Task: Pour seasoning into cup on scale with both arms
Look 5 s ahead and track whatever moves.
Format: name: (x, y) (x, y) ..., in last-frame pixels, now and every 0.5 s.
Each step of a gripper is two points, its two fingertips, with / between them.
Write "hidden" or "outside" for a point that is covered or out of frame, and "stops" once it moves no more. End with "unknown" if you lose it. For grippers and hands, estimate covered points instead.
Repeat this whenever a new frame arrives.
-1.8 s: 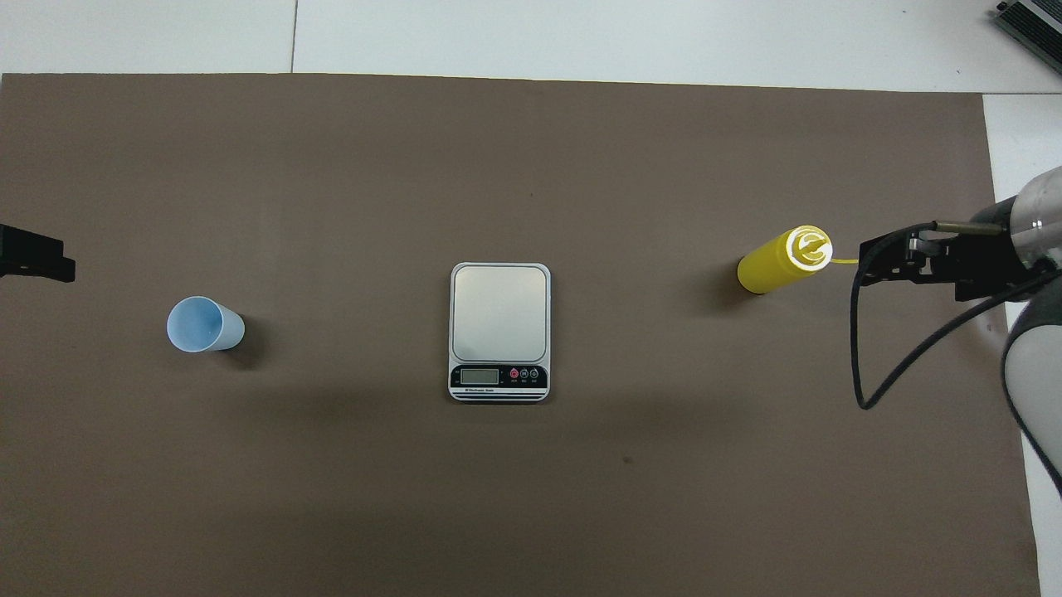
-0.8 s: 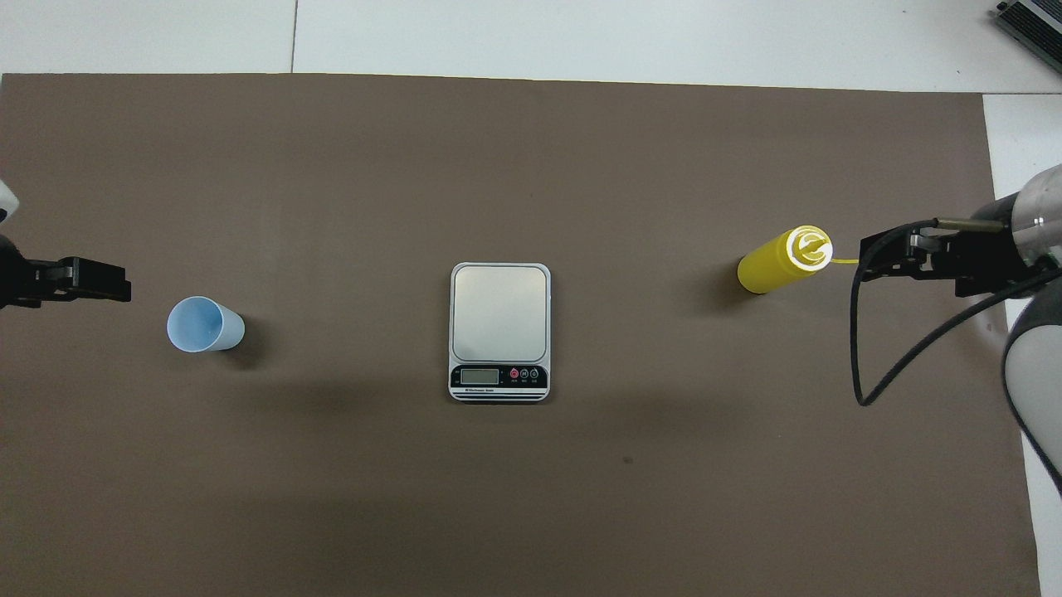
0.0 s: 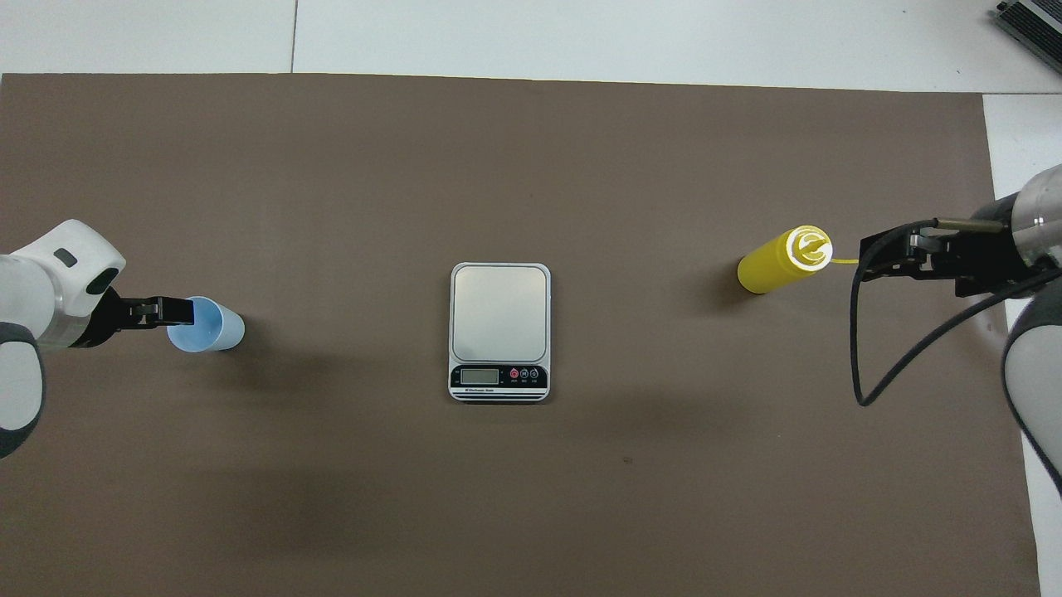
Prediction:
blue plastic cup: (206, 325) (206, 325) (206, 325) (206, 325) (206, 325) (205, 327) (204, 330) (220, 319) (259, 297) (350, 277) (412, 279)
robot's left gripper: (184, 314)/(115, 321) (175, 314)/(108, 325) (180, 331)/(116, 342) (186, 336)/(128, 346) (189, 332)/(153, 338) (184, 333)/(166, 335) (177, 331)/(173, 331) (175, 327)/(172, 327) (231, 303)/(228, 304) (329, 284)/(326, 286) (392, 293)/(390, 295)

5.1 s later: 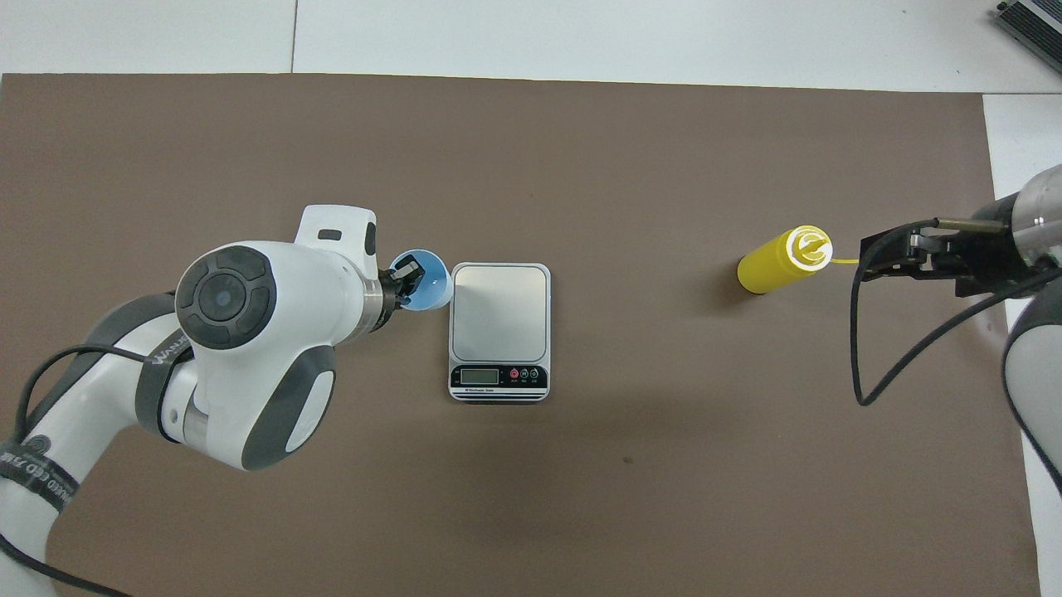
blue plastic cup: (422, 280) (458, 284) (481, 294) (491, 302) stops
robot's left gripper: (400, 294)/(397, 296) (439, 298)/(436, 300) (459, 306)/(456, 308) (471, 314)/(468, 316) (474, 310)/(468, 314) (479, 302)/(456, 317) (466, 274)/(442, 291) (421, 283)/(390, 297) (300, 266)/(264, 278) (121, 265)/(80, 273) (97, 249)/(51, 255)

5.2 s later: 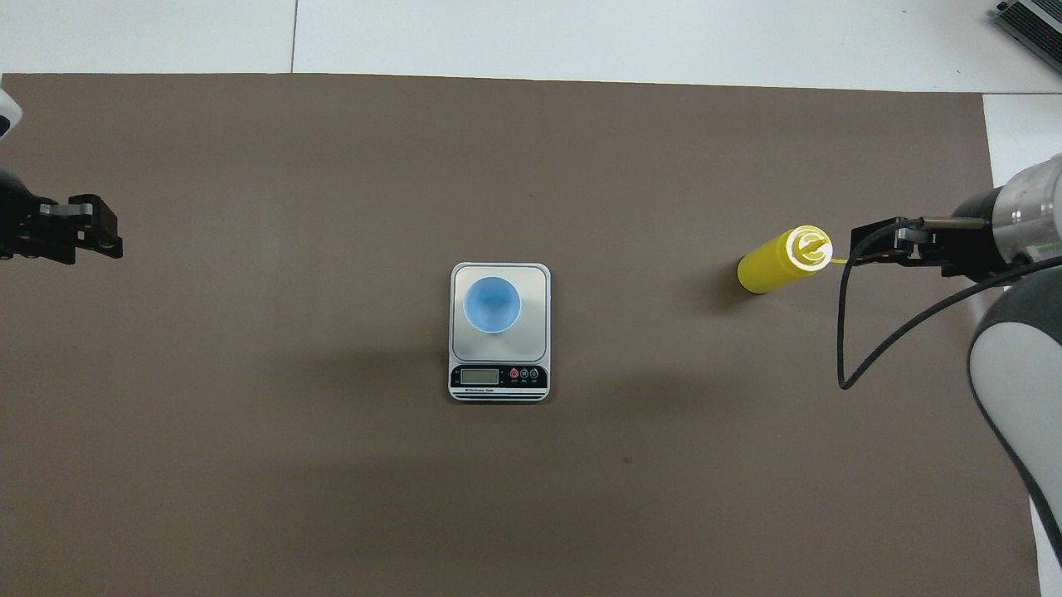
yellow squeeze bottle: (783, 260) (783, 260) (783, 260) (783, 260) (783, 260) (782, 259) (783, 257) (784, 256) (784, 252) (781, 245) (774, 232)
robot's left gripper: (111, 246)/(64, 252) (117, 270)/(68, 274) (128, 271)/(42, 277) (133, 273)/(46, 277) (126, 285)/(38, 291) (107, 259)/(16, 265) (98, 241)/(3, 245) (94, 243)/outside stops
robot's right gripper: (945, 264)/(858, 253) (901, 262)/(828, 264) (889, 278)/(821, 278) (862, 275)/(804, 280) (829, 271)/(780, 287) (819, 249)/(770, 278) (807, 235)/(760, 266) (804, 233)/(757, 264) (788, 235)/(758, 256) (783, 230)/(756, 249) (777, 220)/(751, 237)

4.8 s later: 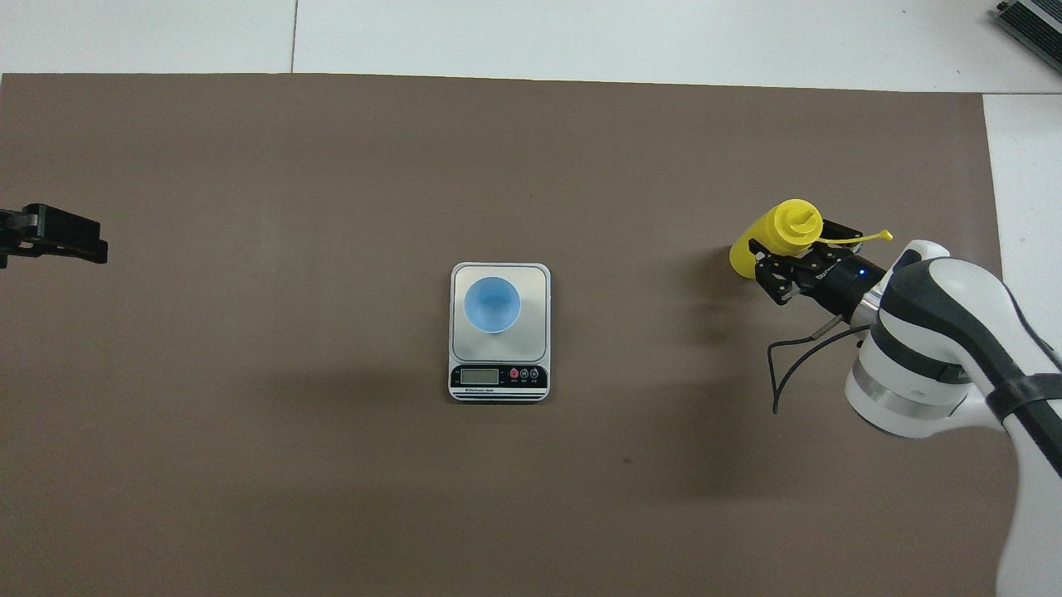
yellow squeeze bottle: (775, 239) (773, 221) (771, 204) (745, 199) (714, 200) (664, 231) (628, 266) (621, 284) (621, 281) (604, 287) (610, 287)
robot's right gripper: (776, 223)/(749, 241) (781, 203)/(754, 223) (770, 190)/(743, 211) (741, 183)/(714, 205) (719, 186)/(693, 210) (667, 220)/(643, 247) (627, 253)/(609, 285) (619, 262)/(611, 296) (622, 258)/(619, 292) (603, 267)/(602, 301) (619, 260)/(618, 294)

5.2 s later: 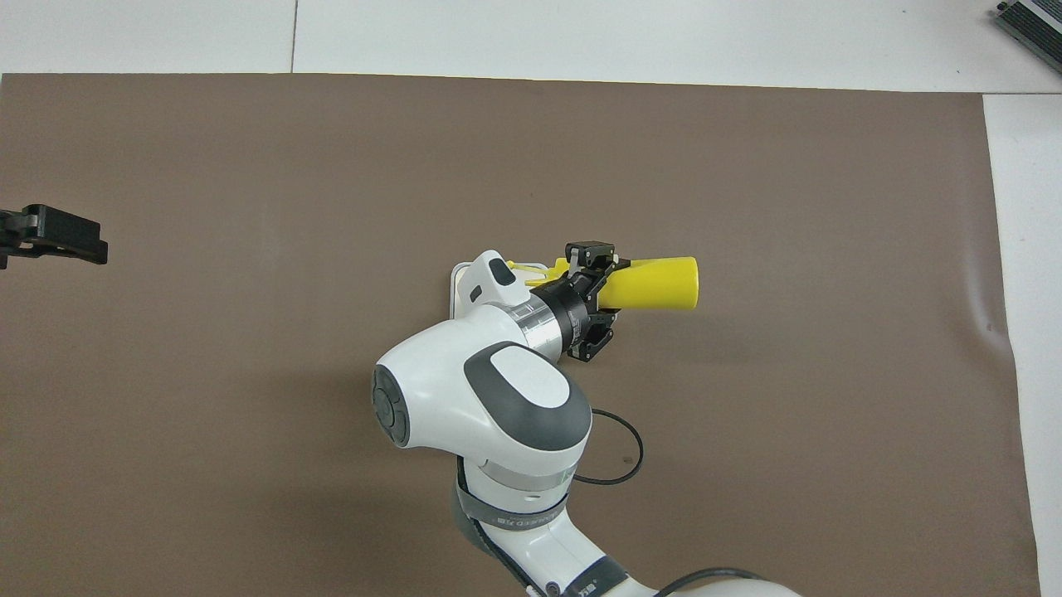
yellow squeeze bottle: (617, 285) (600, 295) (596, 295) (596, 297) (604, 291) (620, 278) (645, 257) (675, 251) (705, 255) (728, 247) (755, 252)
robot's right gripper: (624, 259)/(623, 293) (604, 272)/(606, 305) (604, 269)/(605, 302) (603, 271)/(603, 303) (600, 265)/(599, 297) (627, 253)/(618, 285) (656, 236)/(639, 267) (686, 228)/(663, 254) (717, 236)/(693, 259) (736, 231)/(712, 256) (756, 232)/(735, 257)

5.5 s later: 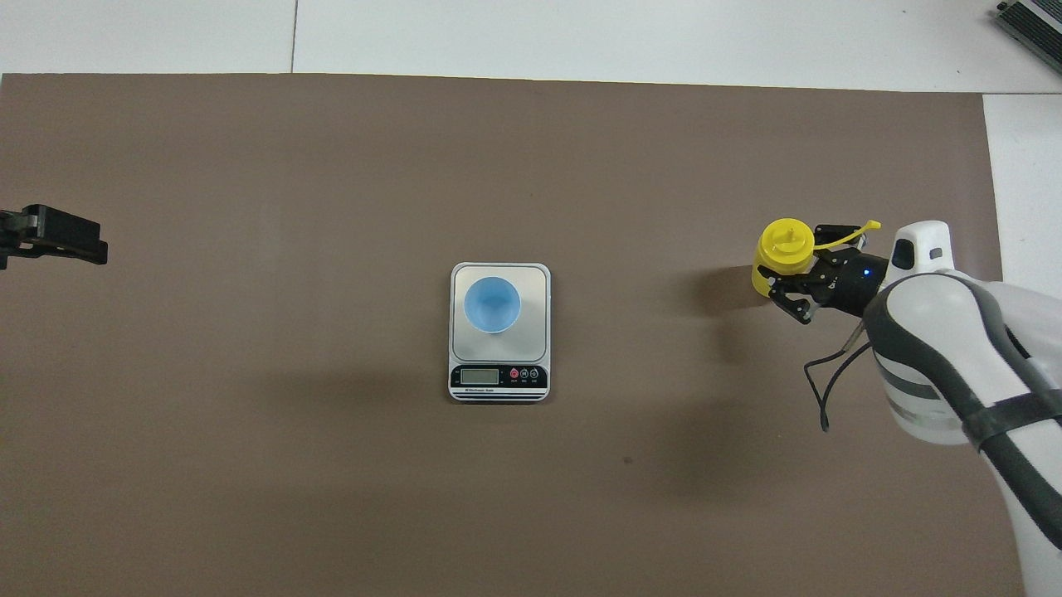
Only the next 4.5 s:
yellow squeeze bottle: (783, 257) (803, 274) (812, 274) stops
robot's right gripper: (779, 242)/(760, 267) (797, 258)/(781, 283) (835, 249)/(800, 298) (873, 272)/(839, 321) (922, 280)/(886, 328) (962, 273)/(918, 313) (974, 281)/(909, 304) (969, 266)/(886, 268) (994, 260)/(899, 253) (993, 285)/(899, 270)

